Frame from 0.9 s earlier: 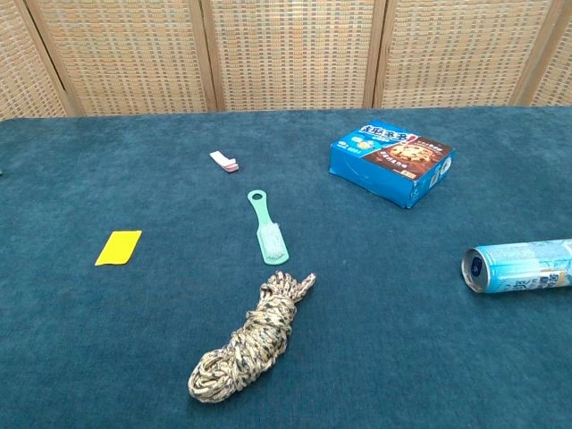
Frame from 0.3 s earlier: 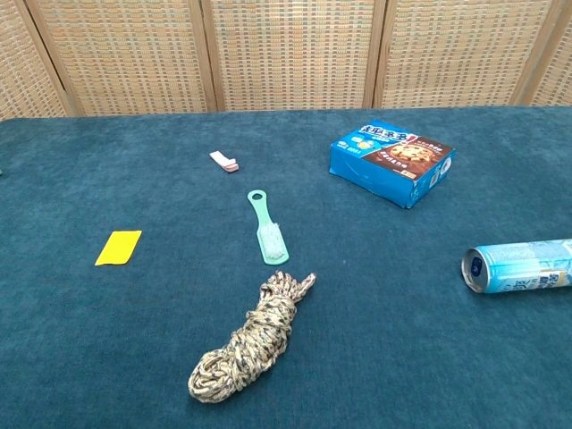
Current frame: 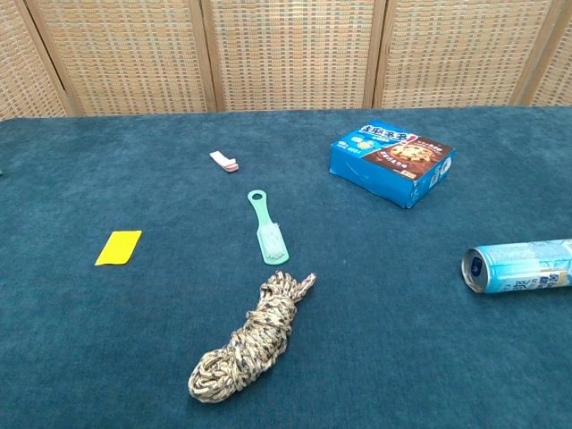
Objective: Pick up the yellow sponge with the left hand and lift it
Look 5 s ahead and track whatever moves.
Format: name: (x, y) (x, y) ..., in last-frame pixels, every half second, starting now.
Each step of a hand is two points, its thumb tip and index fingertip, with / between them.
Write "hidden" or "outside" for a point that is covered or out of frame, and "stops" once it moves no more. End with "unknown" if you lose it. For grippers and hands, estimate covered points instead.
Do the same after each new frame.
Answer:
left robot hand: outside (0, 228)/(23, 143) (80, 262)/(109, 167) (98, 266)/(125, 176) (112, 268)/(138, 182) (119, 240)/(143, 172) (121, 246)/(145, 178) (110, 251)/(138, 179) (102, 259)/(118, 217) (107, 265)/(118, 232) (114, 262)/(124, 234)

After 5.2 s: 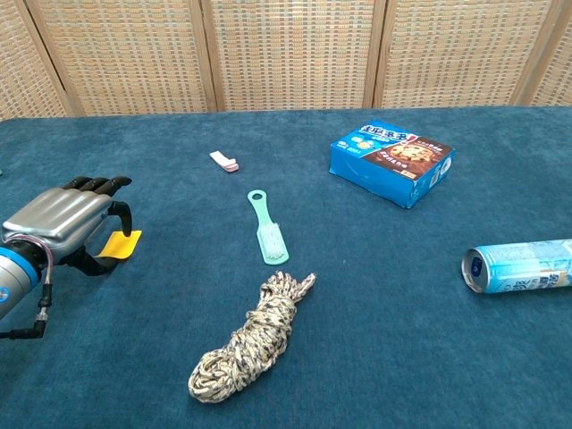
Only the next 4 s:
thin yellow sponge sheet: (120, 245) (120, 244) (120, 243) (121, 242) (121, 242) (122, 236) (128, 221) (154, 187) (189, 137)
left robot hand: (116, 260)/(127, 235) (118, 256)/(123, 247) (117, 254)/(120, 250) (118, 252)/(120, 248) (118, 251)/(120, 247) (123, 238)/(126, 234) (135, 218)/(139, 213) (158, 182)/(161, 177) (178, 130)/(181, 124)

